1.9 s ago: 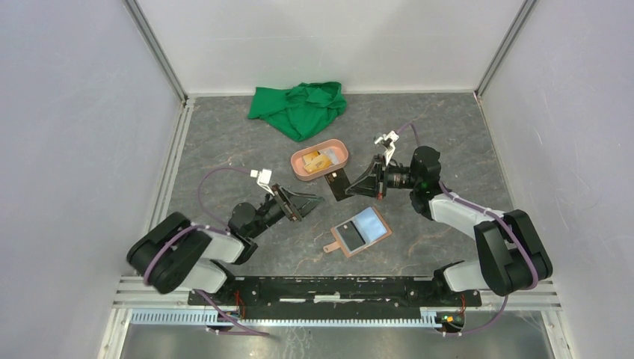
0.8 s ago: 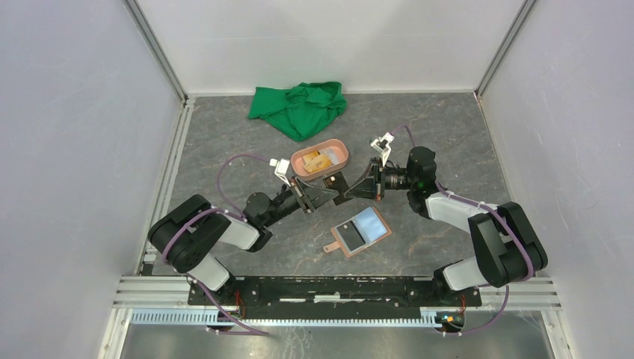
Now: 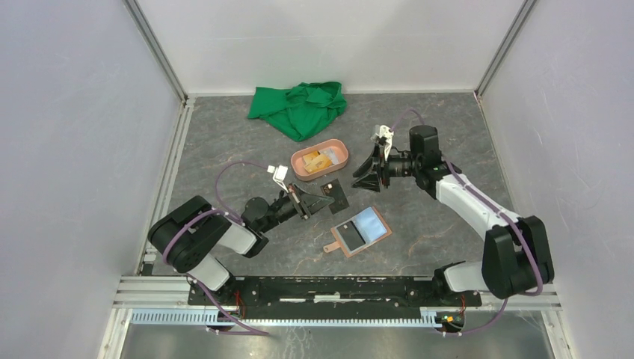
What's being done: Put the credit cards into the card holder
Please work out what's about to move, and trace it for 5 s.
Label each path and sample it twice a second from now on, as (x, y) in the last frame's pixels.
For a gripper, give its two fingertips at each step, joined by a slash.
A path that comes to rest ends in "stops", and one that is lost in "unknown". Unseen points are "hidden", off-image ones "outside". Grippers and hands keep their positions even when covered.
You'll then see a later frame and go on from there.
black credit card: (335, 195) (334, 212) (339, 226) (349, 231) (352, 230) (352, 235) (351, 240) (351, 241) (352, 240) (353, 236) (353, 234)
robot's left gripper: (334, 199)/(334, 199) (332, 215)/(332, 215) (338, 228)/(338, 228) (347, 232)/(347, 232) (351, 231)/(351, 231) (351, 235)/(351, 235) (349, 242)/(349, 242) (349, 242)/(349, 242) (350, 240)/(350, 240) (351, 236)/(351, 236) (351, 234)/(351, 234)
robot's right gripper: (352, 184)/(354, 175) (374, 191)/(377, 183) (376, 214)/(380, 205) (378, 220)/(381, 215) (378, 221)/(380, 218) stops

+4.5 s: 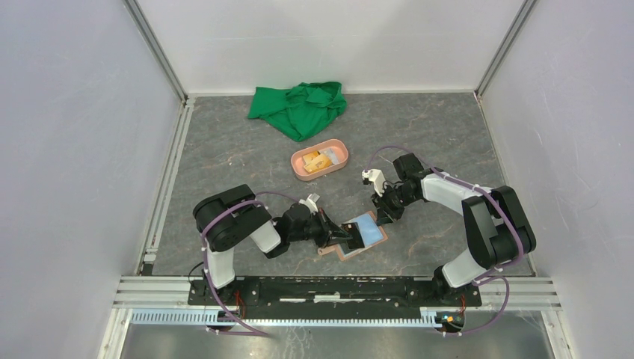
black credit card: (353, 236) (353, 234) (354, 234) (356, 234) (358, 233) (362, 231) (368, 229) (368, 229) (368, 229) hidden hidden
robot's right gripper: (376, 223)/(378, 221) (376, 223)/(378, 221) (376, 223)/(377, 221) (375, 224)/(378, 220) (376, 217)/(380, 209) (363, 236)/(363, 235) (364, 236)/(364, 235) (364, 237)/(364, 235) (360, 238)/(360, 236) (358, 250)/(358, 250) (346, 247)/(346, 247)

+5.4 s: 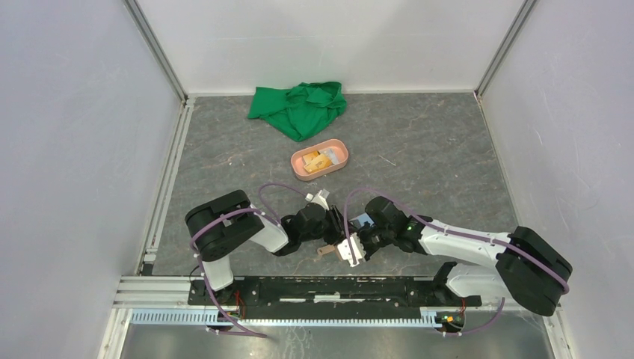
robot's left gripper: (357, 235)/(361, 232) (356, 235)/(360, 232) (355, 235)/(359, 232) (353, 234)/(356, 231) (351, 231)/(351, 231) (354, 229)/(354, 229) (355, 230)/(355, 230) (357, 229)/(357, 229) (354, 222)/(354, 222) (320, 207)/(332, 207) (294, 222)/(309, 220)
robot's right gripper: (347, 245)/(347, 245) (350, 243)/(350, 243) (357, 237)/(357, 237) (361, 229)/(361, 229) (363, 220)/(363, 220) (364, 220)/(364, 220) (365, 219)/(365, 219) (365, 219)/(365, 219) (367, 218)/(367, 218) (375, 213)/(376, 202) (381, 215)/(384, 201)

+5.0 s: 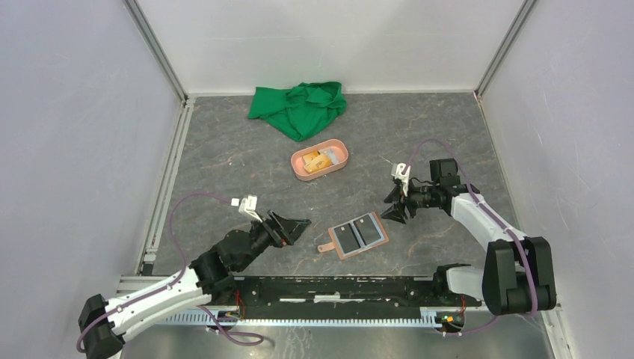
tan leather card holder: (358, 235) (358, 235) (358, 235) (358, 235) (359, 234) (362, 229) (364, 226) stops
robot's left gripper: (295, 221)/(309, 220) (298, 235)/(315, 232) (309, 248)/(320, 245) (319, 249)/(322, 248) (325, 246)/(325, 246) (344, 220)/(344, 220) (374, 216)/(374, 216) (383, 220)/(392, 219) (363, 196)/(374, 198) (327, 234)/(332, 234) (346, 232)/(354, 230)
robot's right gripper: (381, 215)/(384, 201) (386, 214)/(389, 201) (387, 215)/(391, 202) (385, 218)/(390, 206) (385, 223)/(390, 214) (383, 220)/(387, 214) (384, 217)/(386, 215) (385, 214)/(388, 212) (385, 212)/(388, 208) (382, 216)/(383, 214) (374, 222)/(375, 222)

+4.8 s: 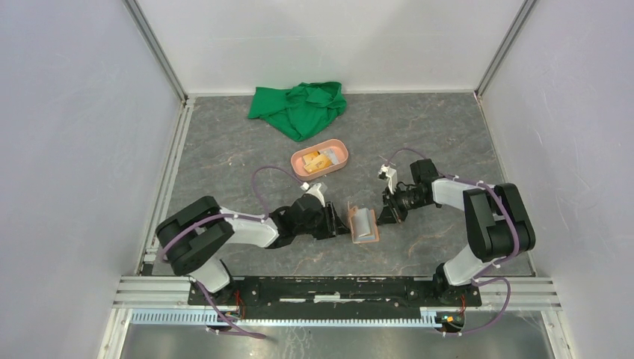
tan leather card holder: (364, 224) (364, 221) (366, 219) (366, 222) (366, 225) (366, 228) (367, 227) (374, 210) (373, 206) (364, 227) (364, 228)
robot's left gripper: (342, 232)/(349, 231) (352, 229)/(361, 226) (359, 225)/(366, 222) (357, 225)/(361, 224) (352, 221)/(354, 221) (359, 231)/(361, 232) (361, 232)/(362, 233) (349, 208)/(358, 216) (300, 199)/(316, 207) (311, 212)/(327, 219) (338, 214)/(352, 221)
robot's right gripper: (376, 222)/(377, 222) (374, 222)/(374, 222) (377, 220)/(378, 218) (389, 207)/(393, 203) (379, 215)/(383, 203) (373, 221)/(374, 209) (368, 225)/(367, 218) (370, 219)/(370, 217) (367, 201)/(367, 192) (375, 239)/(370, 209) (395, 222)/(399, 211)

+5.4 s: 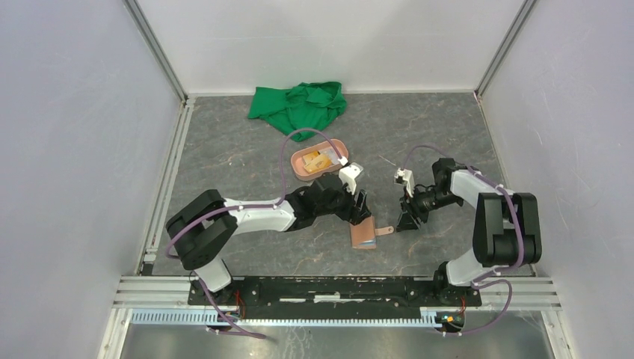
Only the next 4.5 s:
tan leather card holder: (365, 229) (365, 229) (365, 229) (366, 230) (369, 231) (372, 233) (376, 235) (377, 237) stops
robot's left gripper: (356, 203)/(369, 213) (353, 202)/(360, 206) (357, 209)/(362, 212) (357, 215)/(361, 217) (358, 223)/(363, 226) (363, 223)/(368, 225) (367, 226)/(367, 226) stops
robot's right gripper: (395, 229)/(398, 221) (393, 227)/(394, 224) (391, 228)/(391, 227) (390, 227)/(390, 227) (387, 215)/(387, 215) (386, 215)/(386, 215) (385, 214)/(385, 214) (384, 228)/(384, 228) (382, 234)/(382, 234) (381, 236)/(381, 236)

